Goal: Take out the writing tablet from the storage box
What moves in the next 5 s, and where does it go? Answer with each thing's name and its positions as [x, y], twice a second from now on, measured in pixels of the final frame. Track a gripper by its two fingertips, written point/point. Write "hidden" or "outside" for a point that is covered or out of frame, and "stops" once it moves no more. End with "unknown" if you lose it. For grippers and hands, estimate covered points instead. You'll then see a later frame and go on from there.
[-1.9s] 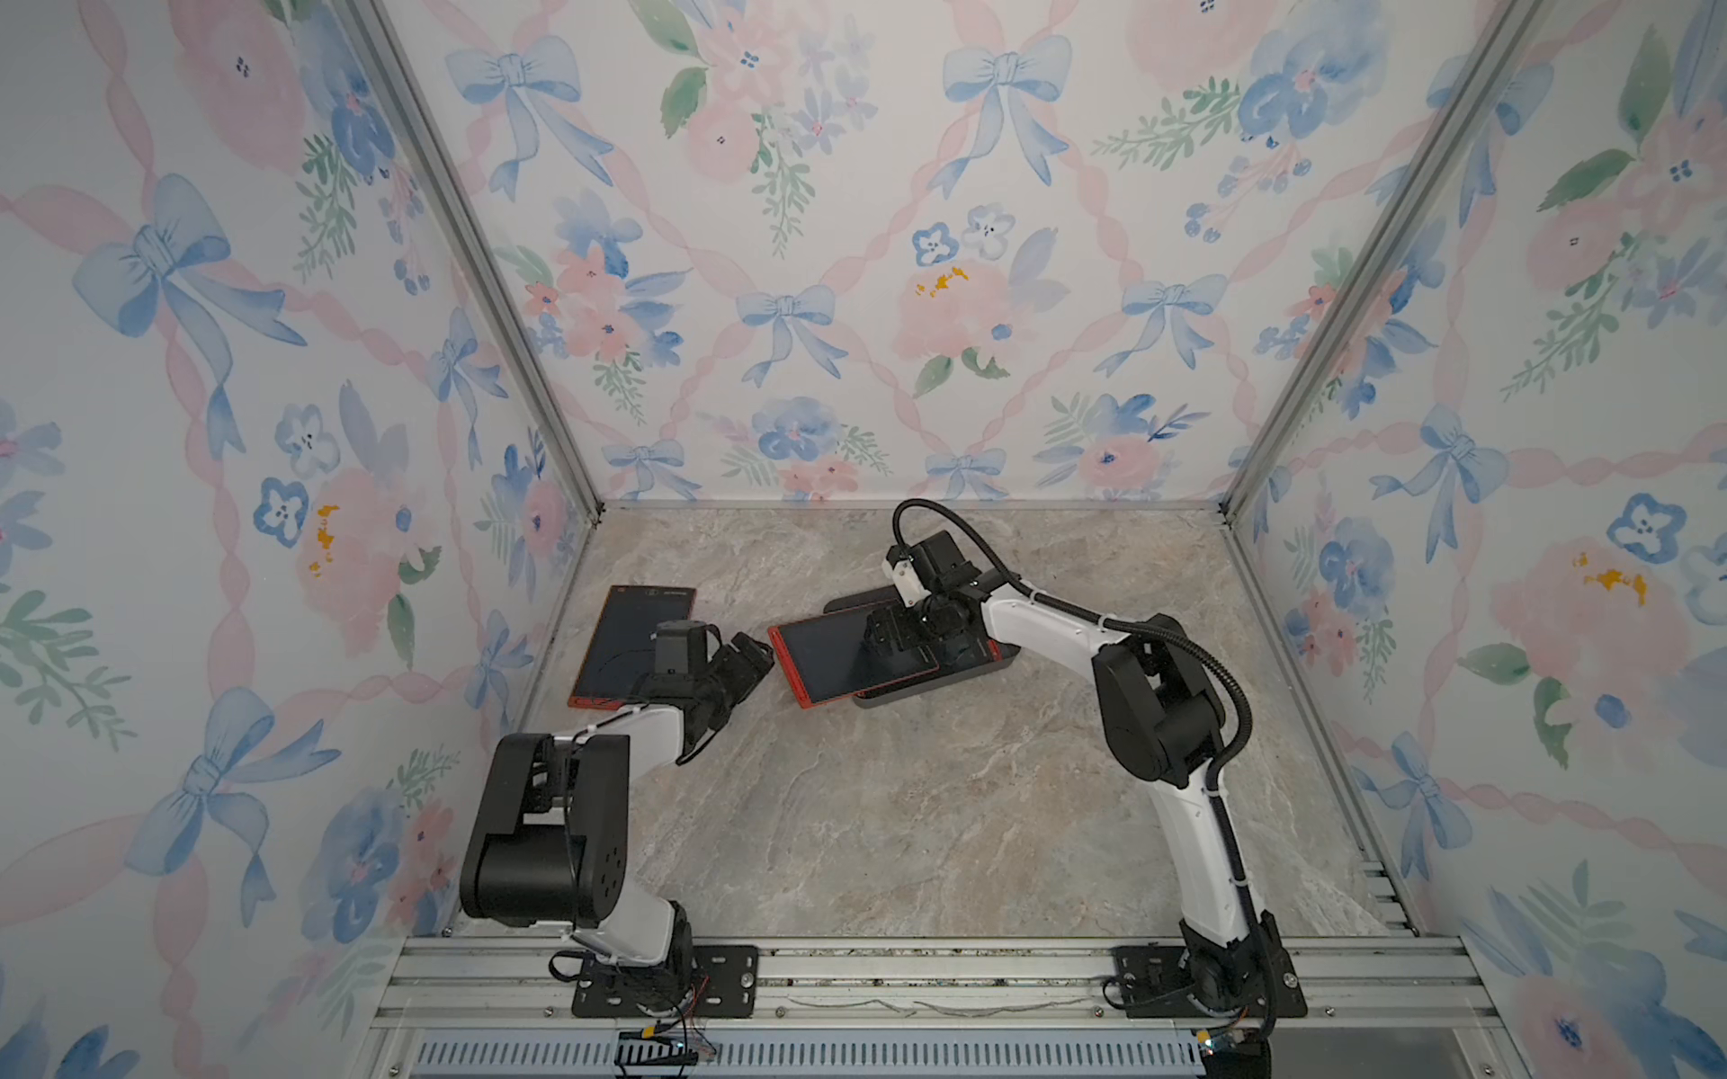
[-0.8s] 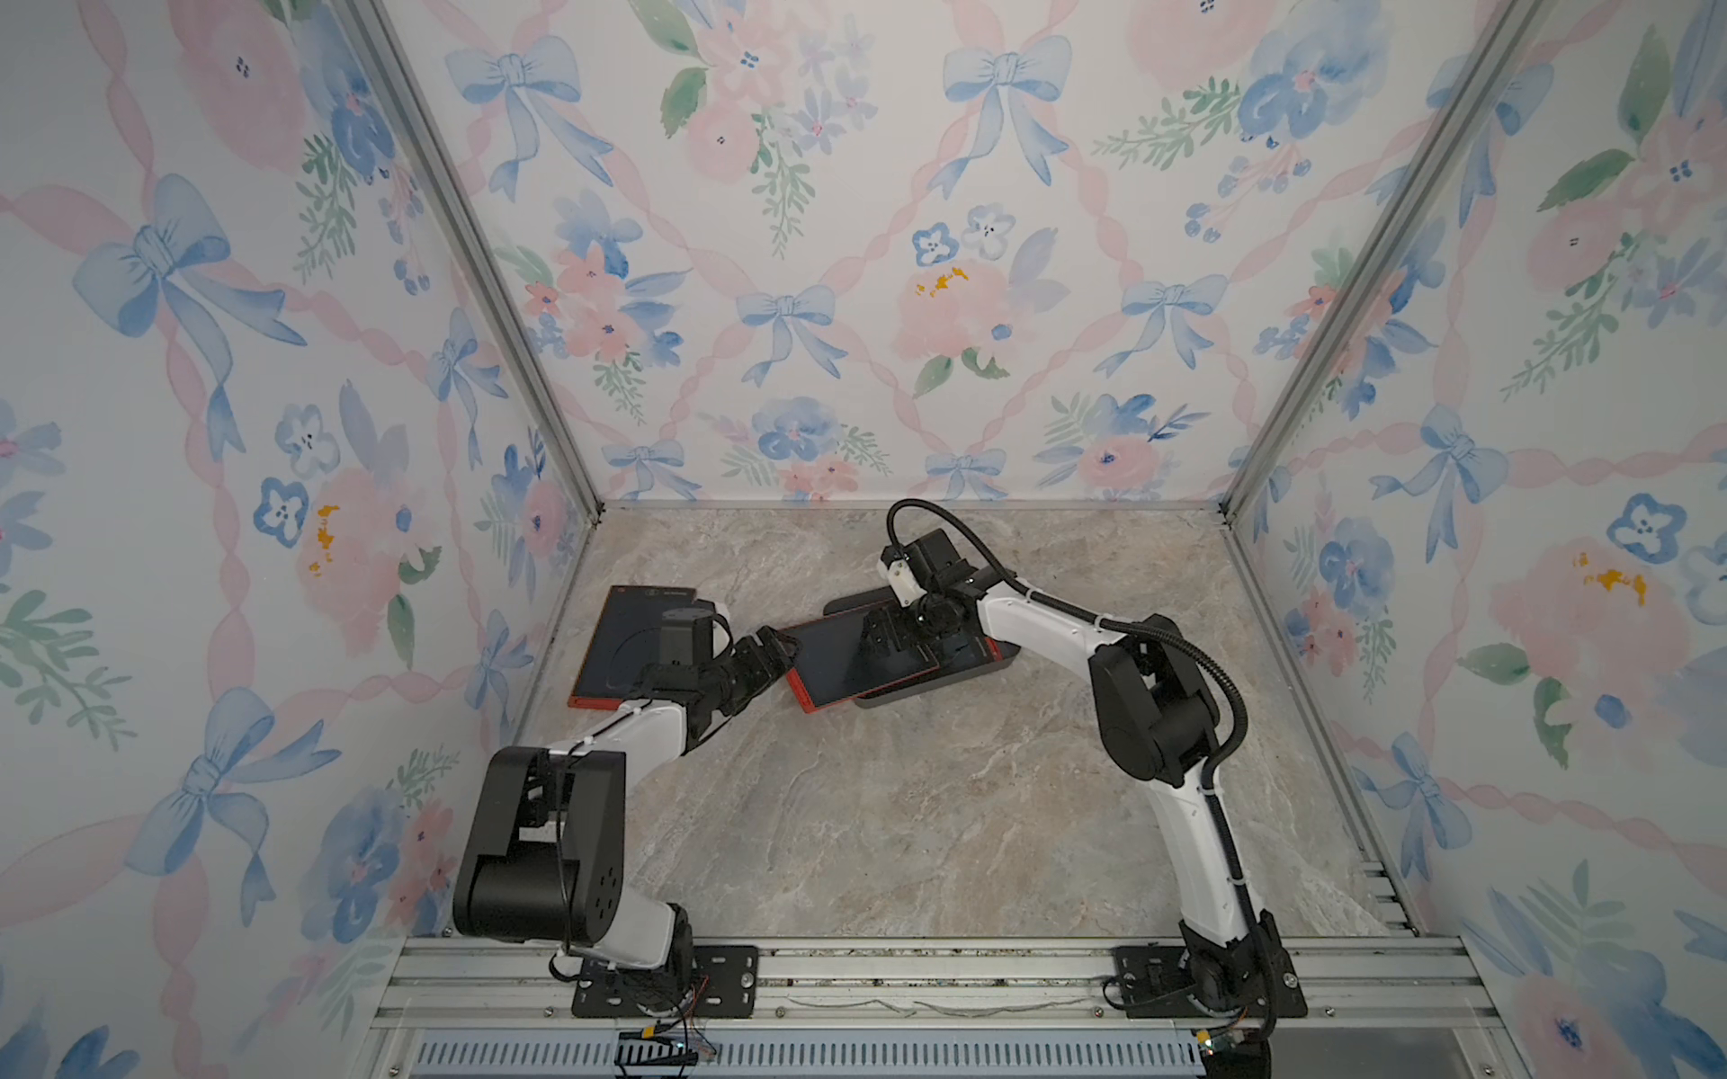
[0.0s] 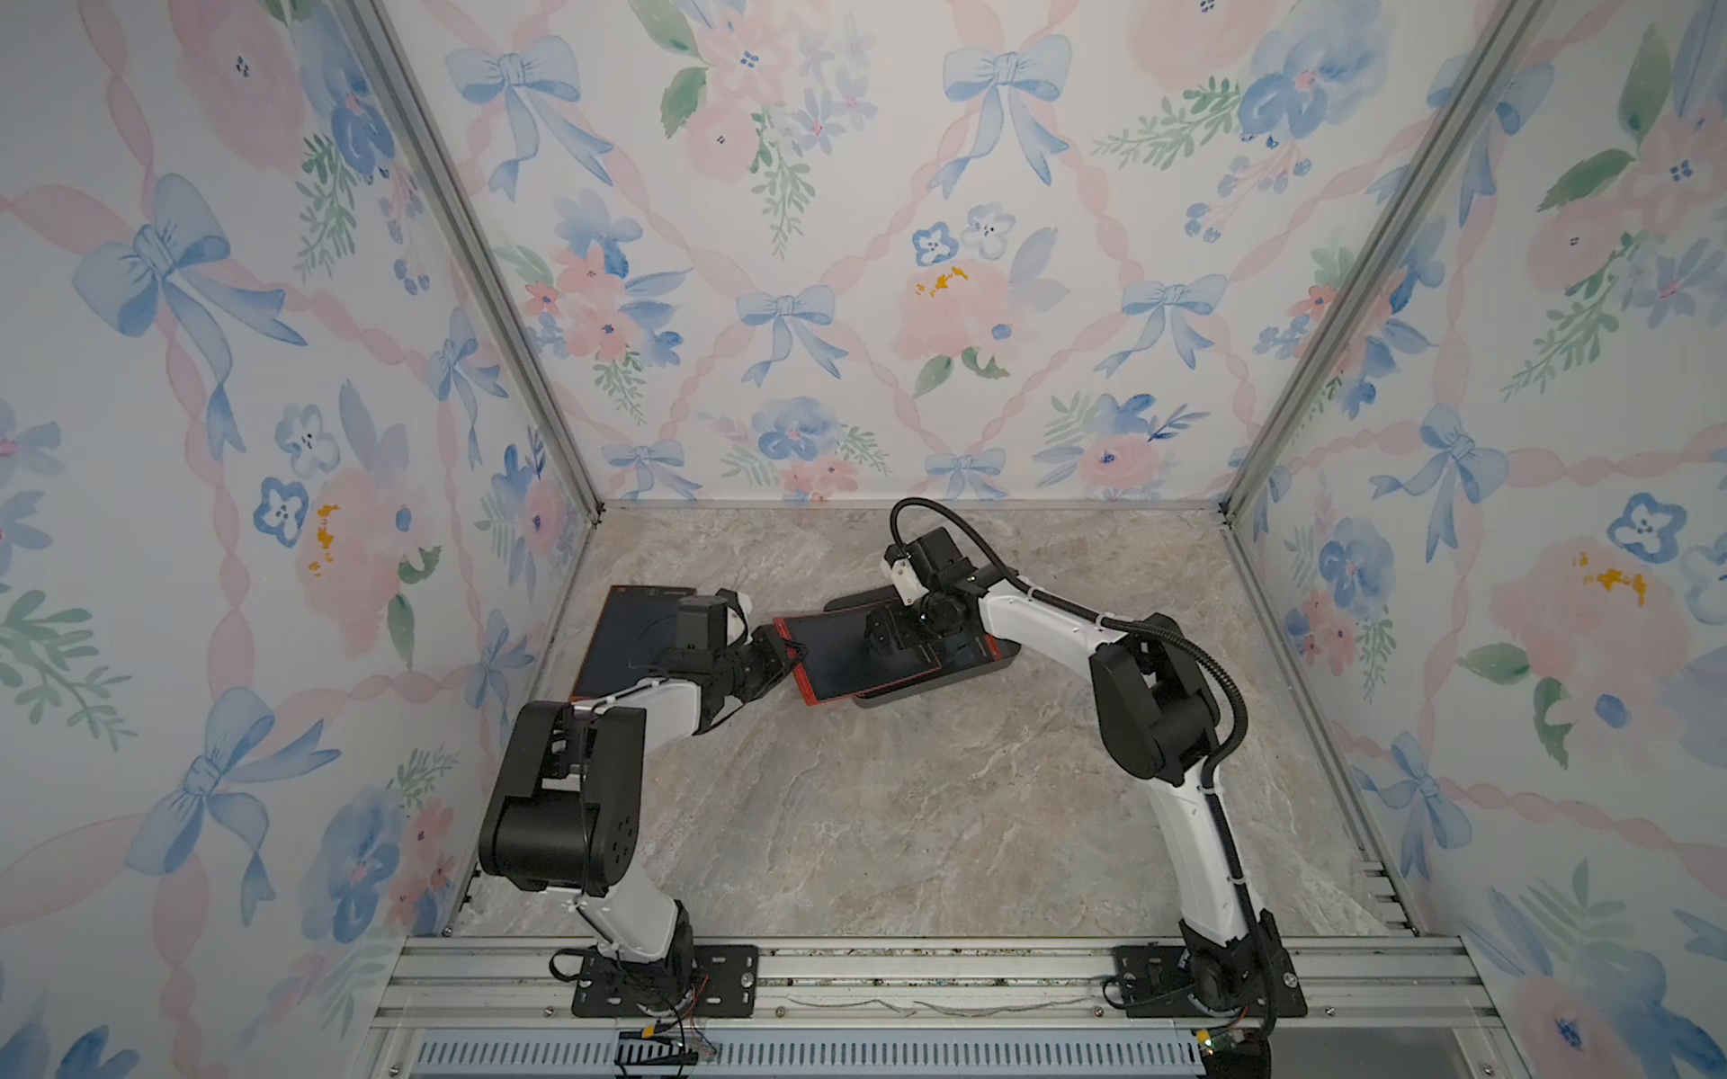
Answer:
red-edged writing tablet: [858, 647] [860, 641] [785, 620] [734, 650] [718, 659] [715, 663] [728, 648] stops
robot's left gripper: [802, 655]/[805, 652] [810, 640]/[812, 638] [742, 624]/[743, 623] [695, 679]/[695, 677] [676, 699]/[676, 697] [695, 700]/[695, 698] [709, 695]/[708, 693] [709, 703]/[705, 694] [719, 710]/[702, 678] [735, 718]/[715, 667] [717, 710]/[713, 652]
robot's right gripper: [865, 643]/[916, 627] [883, 626]/[933, 615] [904, 575]/[957, 564] [901, 590]/[953, 580] [900, 593]/[952, 584] [901, 598]/[953, 589] [902, 604]/[954, 595] stops

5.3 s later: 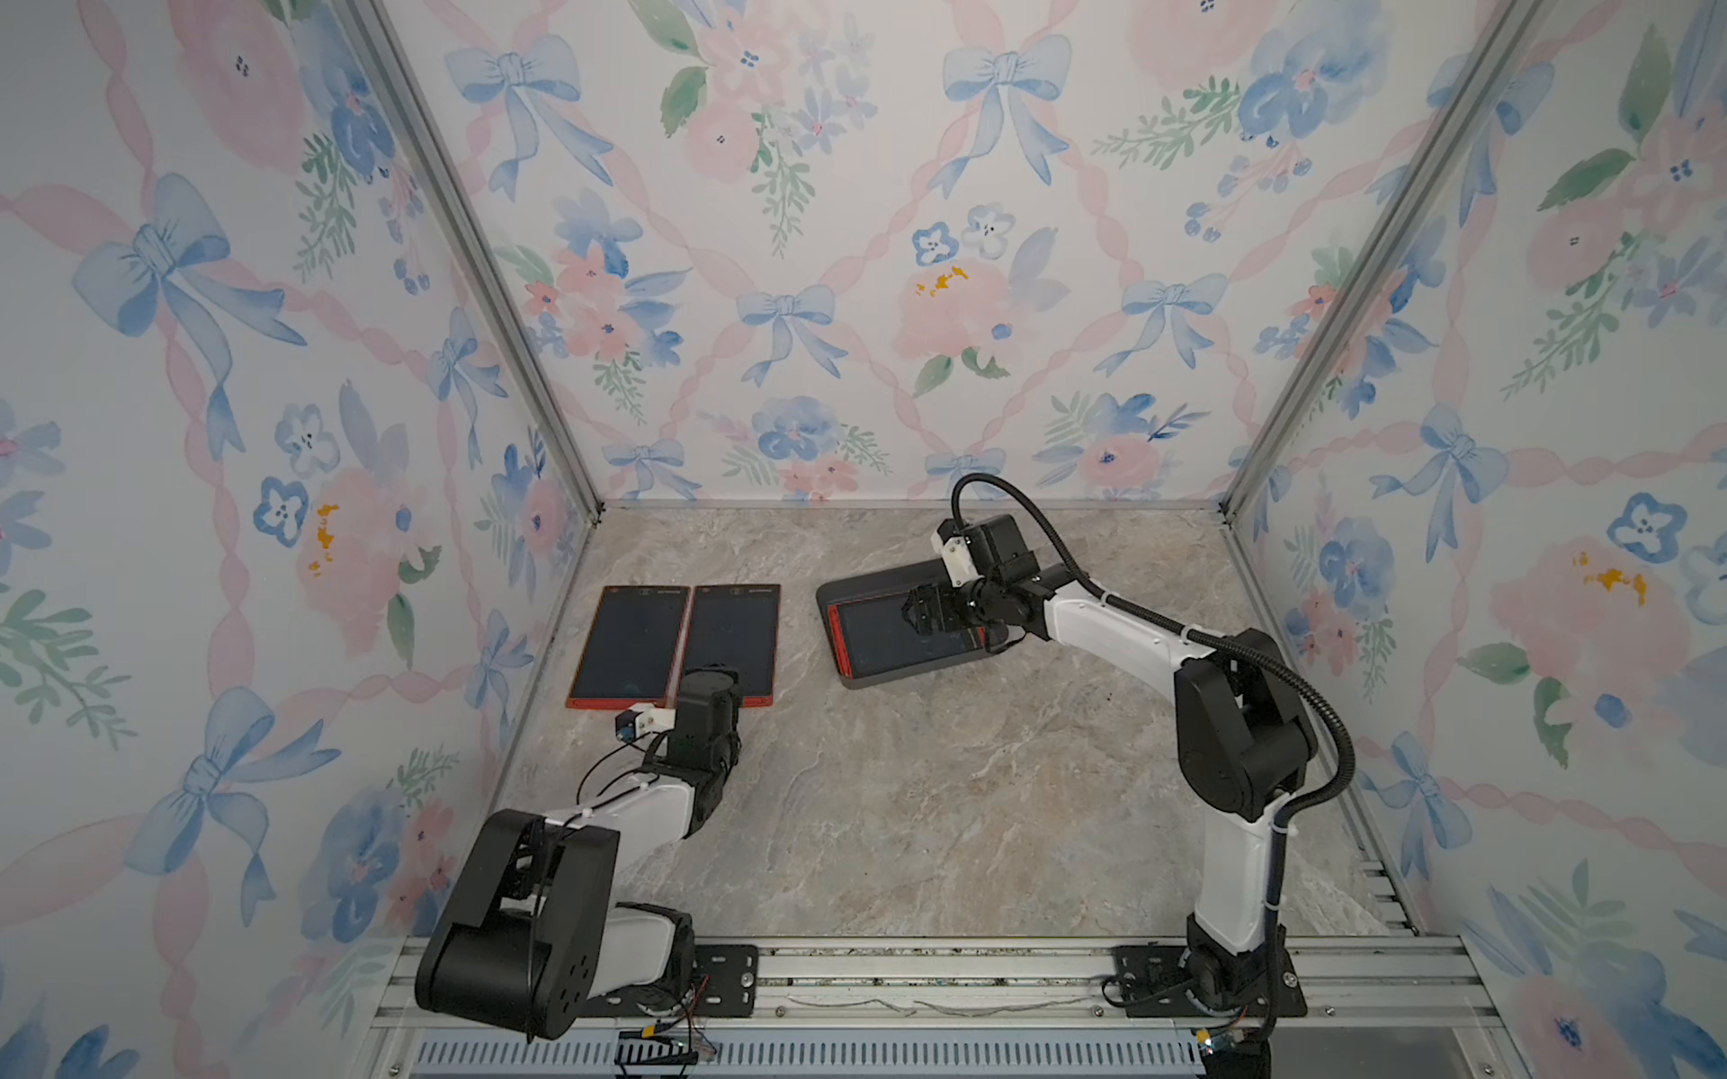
robot's left gripper: [717, 726]/[717, 665] [730, 653]/[761, 601] [770, 624]/[816, 590] [786, 624]/[832, 593] [792, 629]/[838, 599] [813, 635]/[858, 606] stops

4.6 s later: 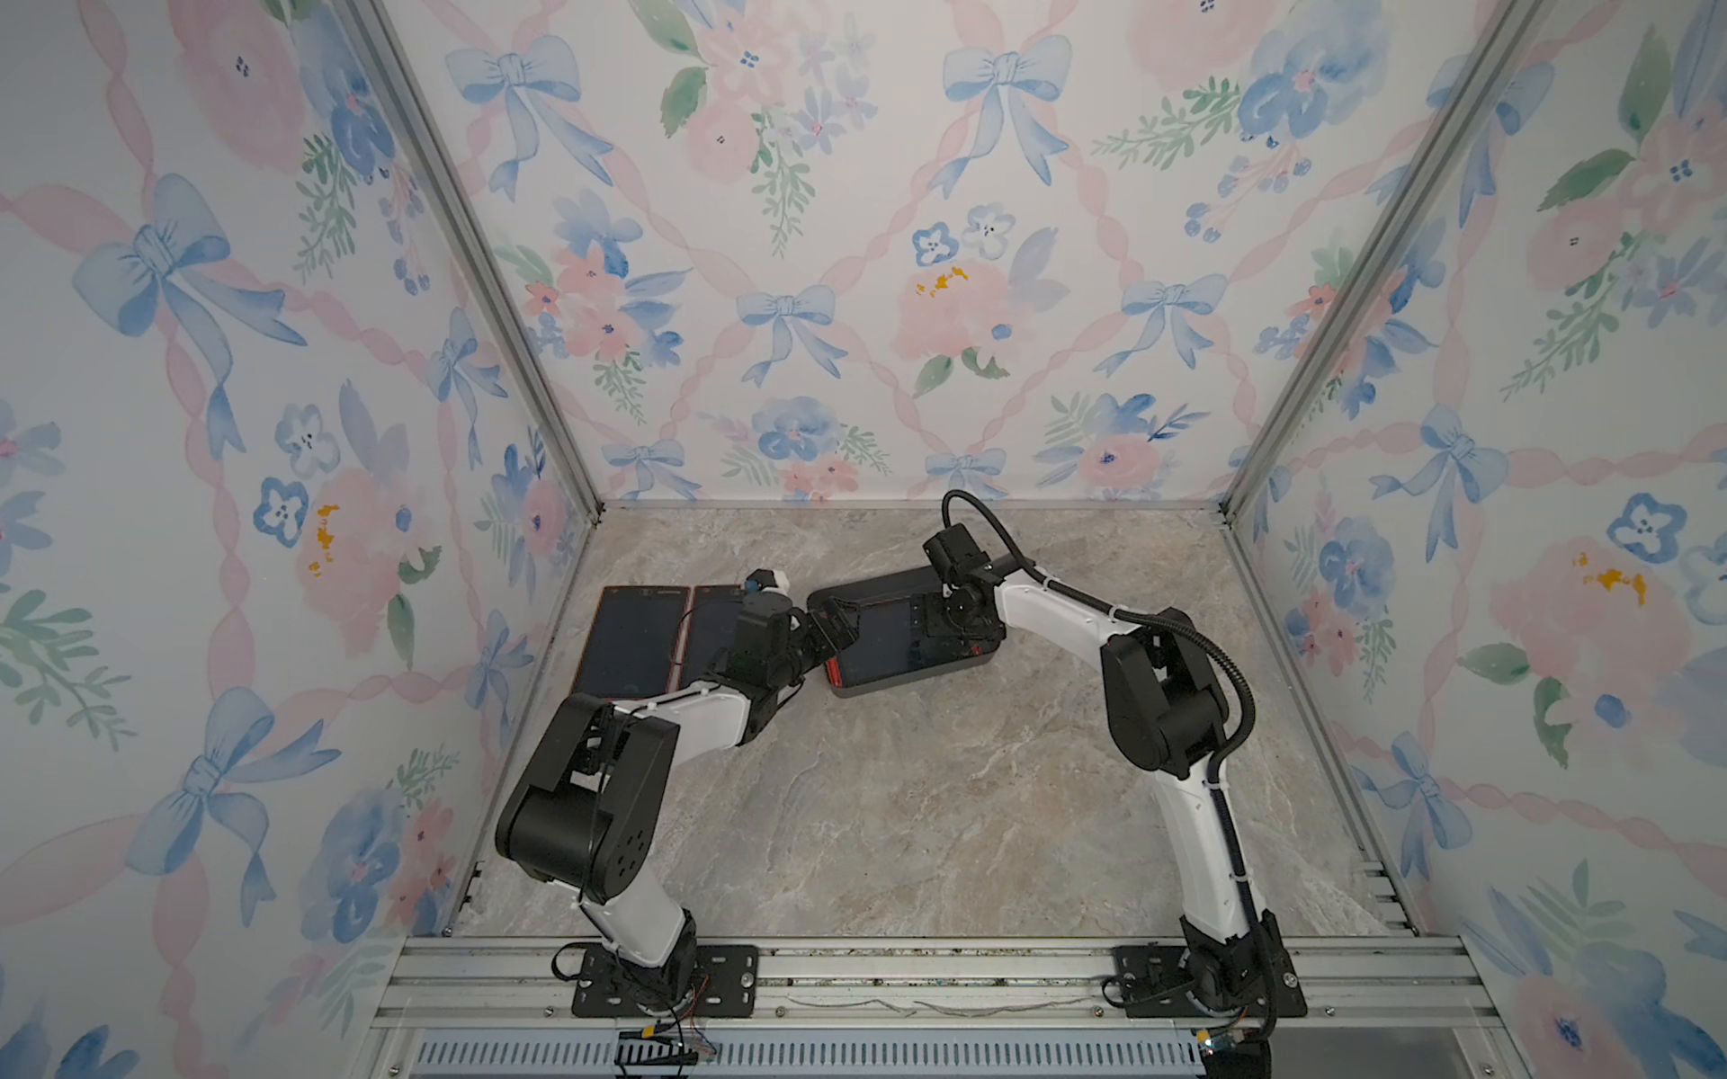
robot's right gripper: [920, 626]/[977, 626] [920, 619]/[974, 625] [909, 614]/[961, 622] [901, 619]/[951, 625] [900, 621]/[953, 622] [907, 617]/[961, 615] [908, 636]/[962, 633] [901, 635]/[955, 633] [902, 636]/[957, 631] [888, 619]/[939, 617] [886, 615]/[930, 615]

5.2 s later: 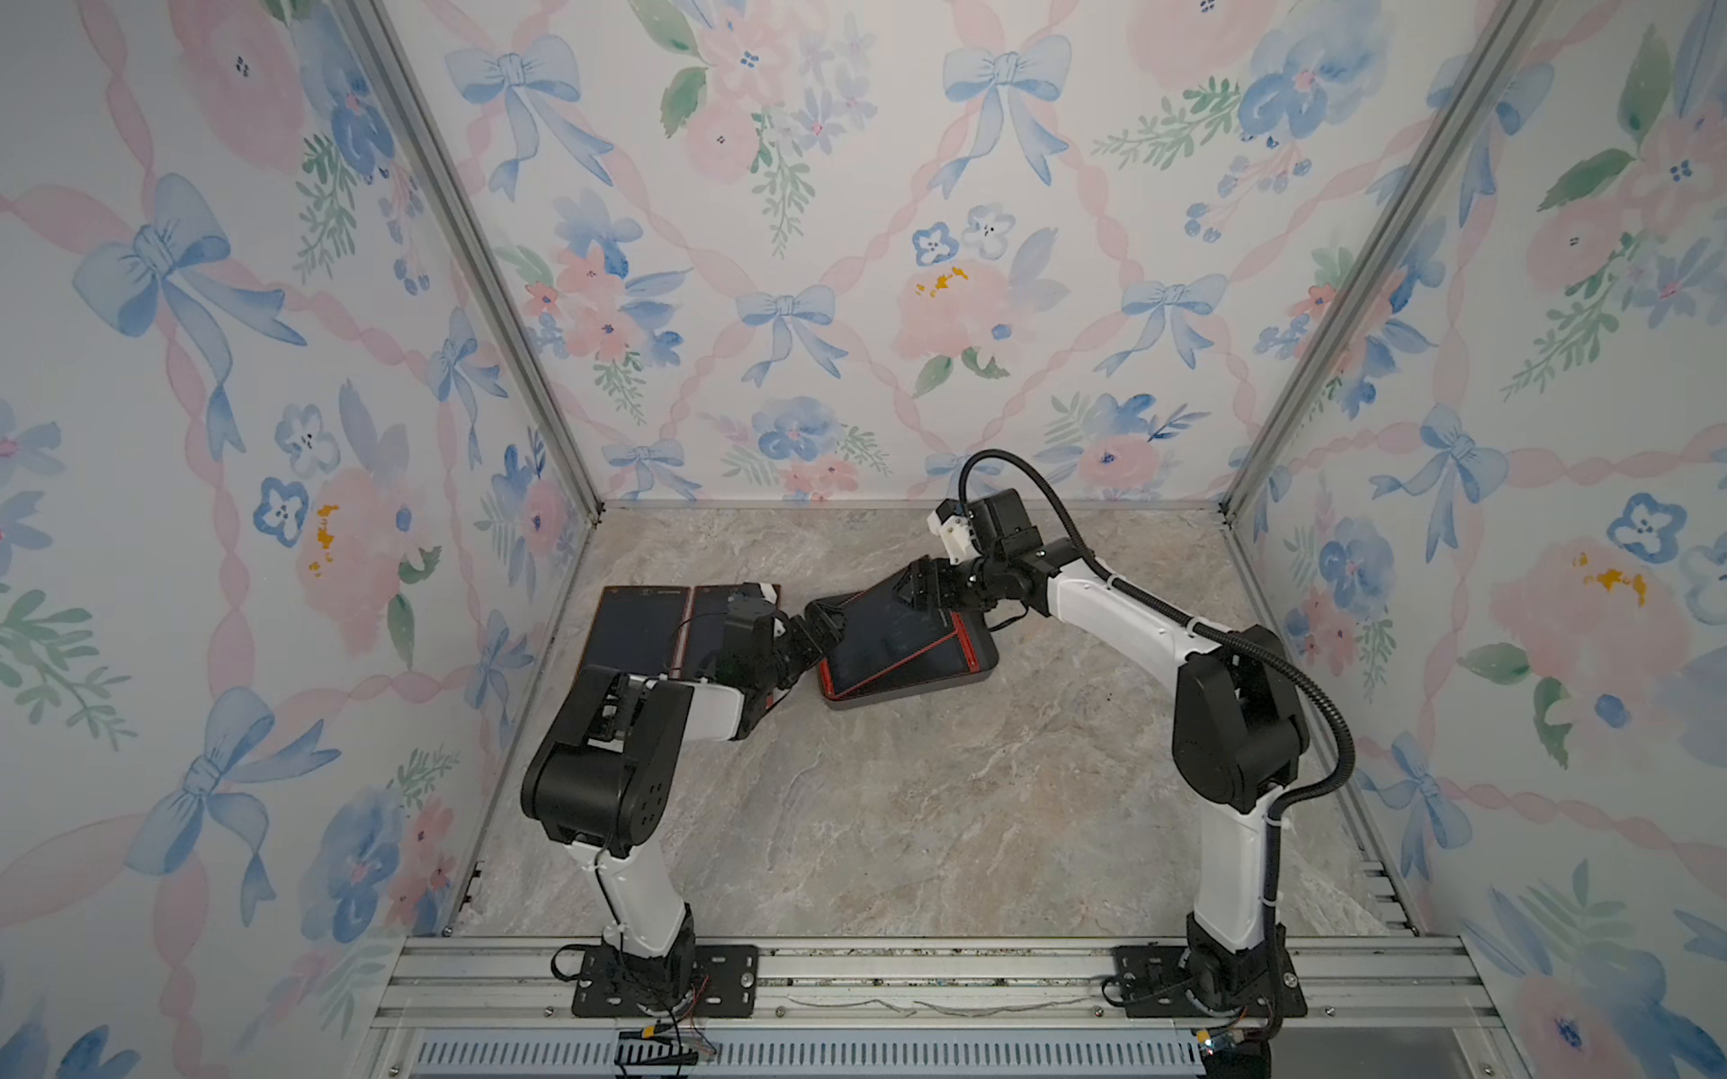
red-edged writing tablet: [882, 629] [882, 629] [880, 626] [877, 622] [883, 618] [905, 604] [922, 583] [919, 565] [909, 545] stops
red-edged writing tablet: [904, 645] [904, 645] [904, 645] [904, 645] [908, 643] [923, 636] [936, 628] stops
grey storage box: [901, 642] [901, 642] [901, 642] [901, 642] [904, 641] [917, 632] [931, 622] stops
robot's left gripper: [812, 648]/[847, 614] [811, 650]/[846, 616] [807, 648]/[841, 614] [804, 643]/[838, 609] [799, 639]/[833, 605] [793, 629]/[826, 595] [793, 629]/[826, 595] [819, 617]/[851, 592] [836, 610]/[863, 591] [843, 594]/[865, 581] [845, 584]/[860, 573]
robot's right gripper: [894, 594]/[937, 595] [903, 605]/[929, 605] [909, 608]/[921, 608] [905, 597]/[909, 598] [910, 598]/[914, 599] [935, 580]/[938, 580] [949, 569]/[952, 570] [955, 546]/[958, 547] [951, 530]/[953, 531] stops

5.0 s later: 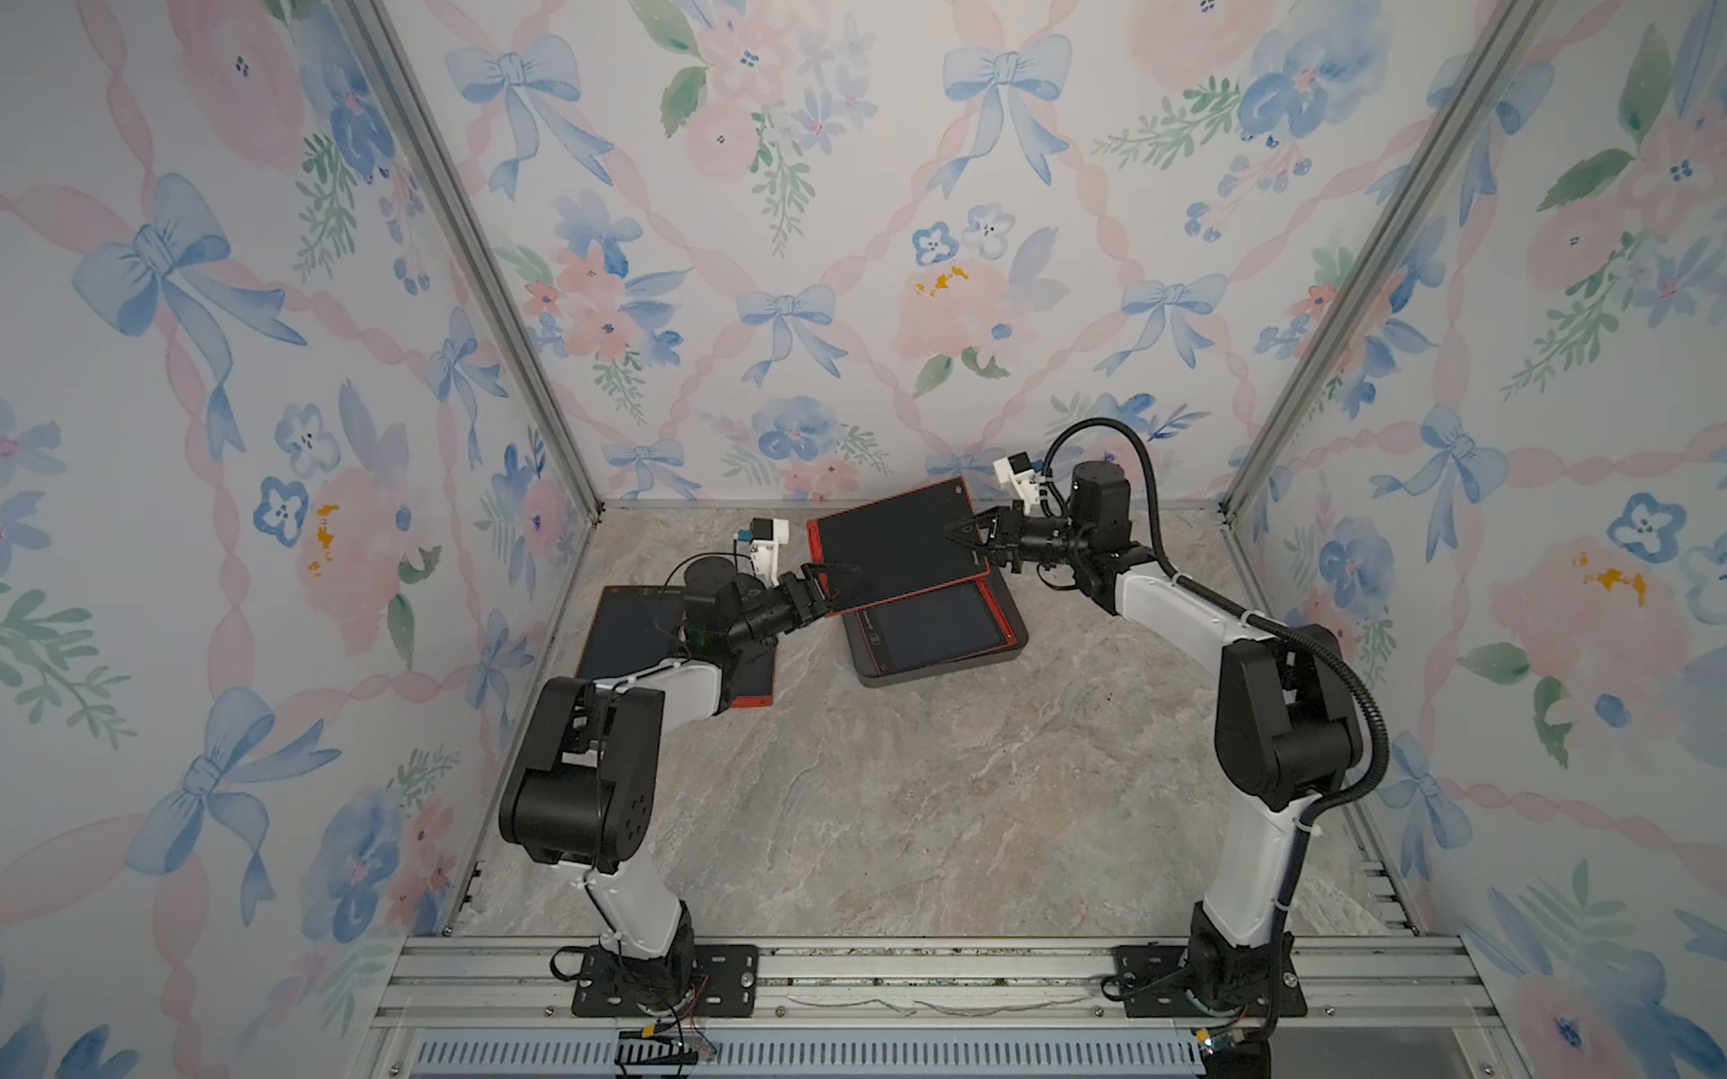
red-edged writing tablet: [899, 545] [892, 538] [885, 539] [881, 542] [832, 544] [737, 602] [607, 631] [572, 726] [572, 746] [572, 767] [572, 788]
robot's left gripper: [845, 585]/[860, 573] [850, 573]/[855, 568] [850, 574]/[850, 571] [845, 577]/[845, 576] [812, 574]/[812, 573] [728, 632]/[729, 630] [620, 670]/[621, 668] [596, 755]/[597, 752] [617, 789]/[617, 786] [595, 797]/[595, 794] [591, 824]/[591, 800]
robot's right gripper: [946, 531]/[946, 532] [944, 525]/[944, 527] [941, 522]/[939, 525] [941, 523]/[938, 537] [970, 498]/[980, 518] [990, 506]/[1023, 523] [974, 507]/[1007, 524] [965, 505]/[998, 521] [948, 507]/[980, 523] stops

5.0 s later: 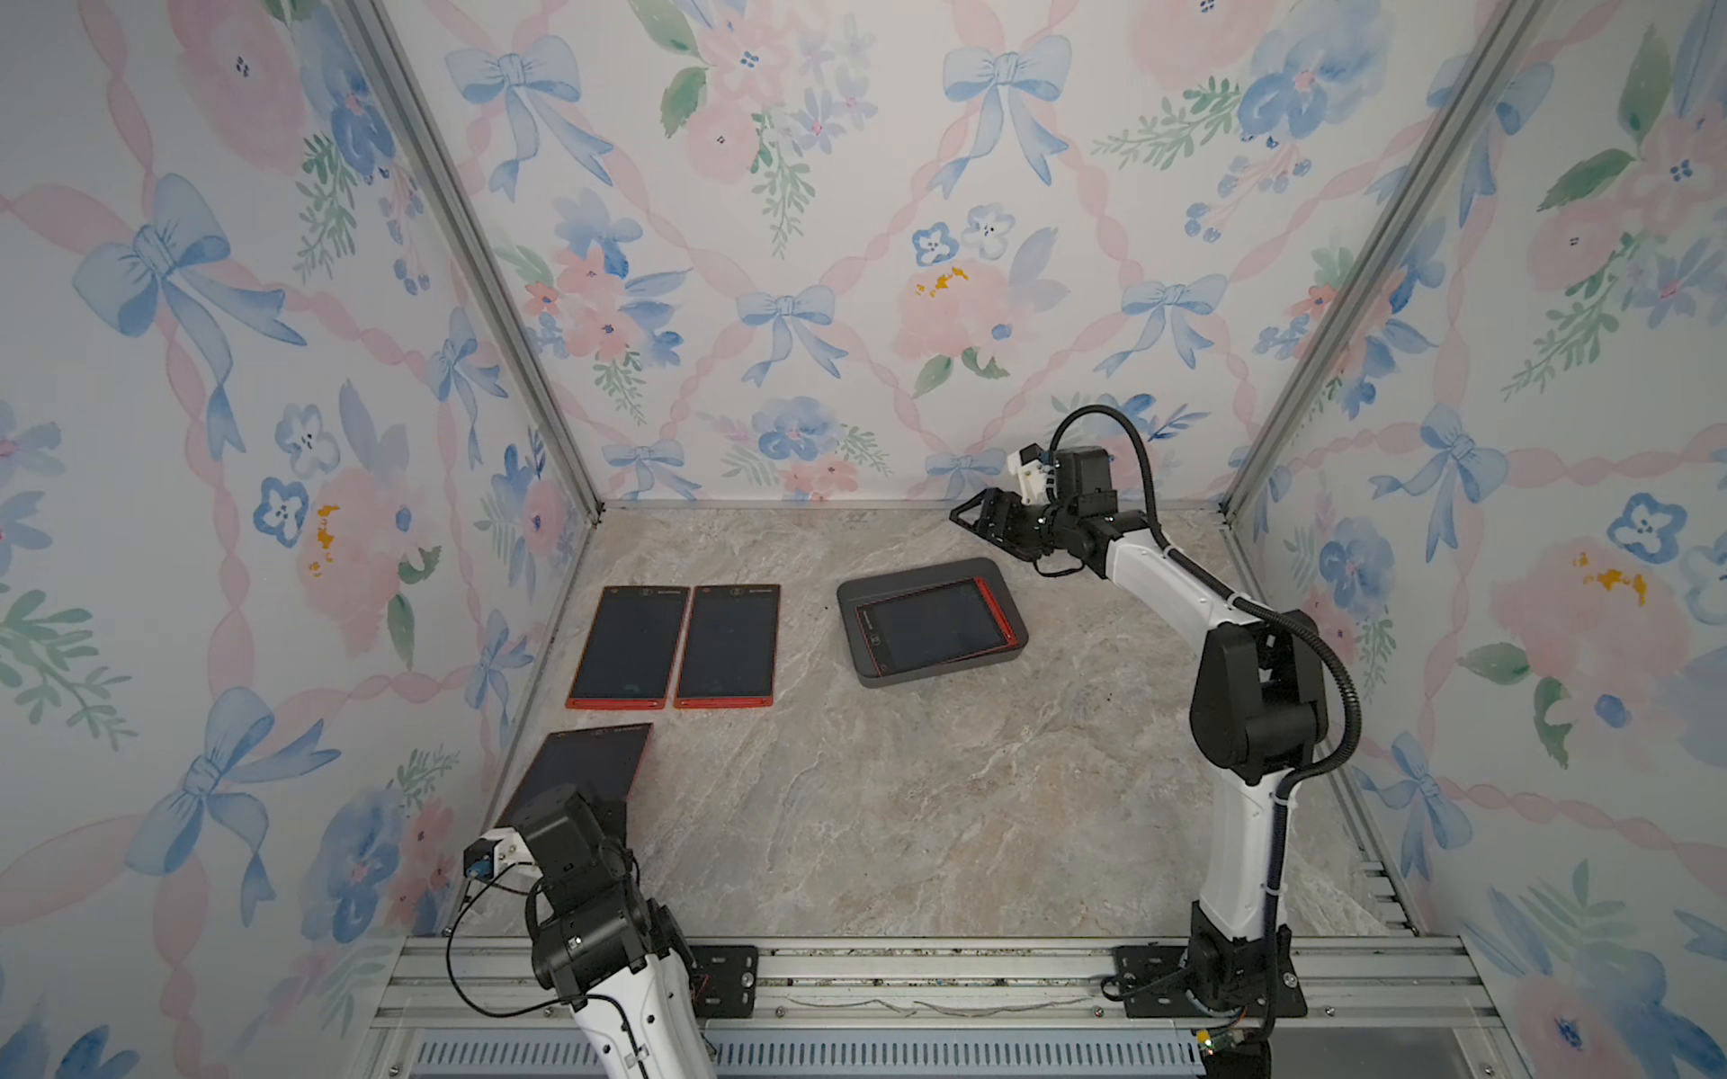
robot's left gripper: [591, 824]/[591, 800] [584, 855]/[582, 801] [562, 872]/[559, 798] [609, 852]/[611, 776] [661, 832]/[699, 765] [667, 844]/[712, 782] [658, 846]/[699, 780] [649, 847]/[682, 777] [636, 851]/[668, 780] [644, 779]/[683, 712] [757, 664]/[810, 625]
robot's right gripper: [953, 515]/[984, 533] [954, 514]/[984, 533] [955, 514]/[986, 532] [957, 513]/[988, 532] [955, 515]/[986, 535] [971, 527]/[1000, 550] [975, 520]/[1002, 544] [980, 519]/[1006, 544] [985, 520]/[1011, 545] [982, 538]/[1015, 559] [966, 566]/[1012, 579]

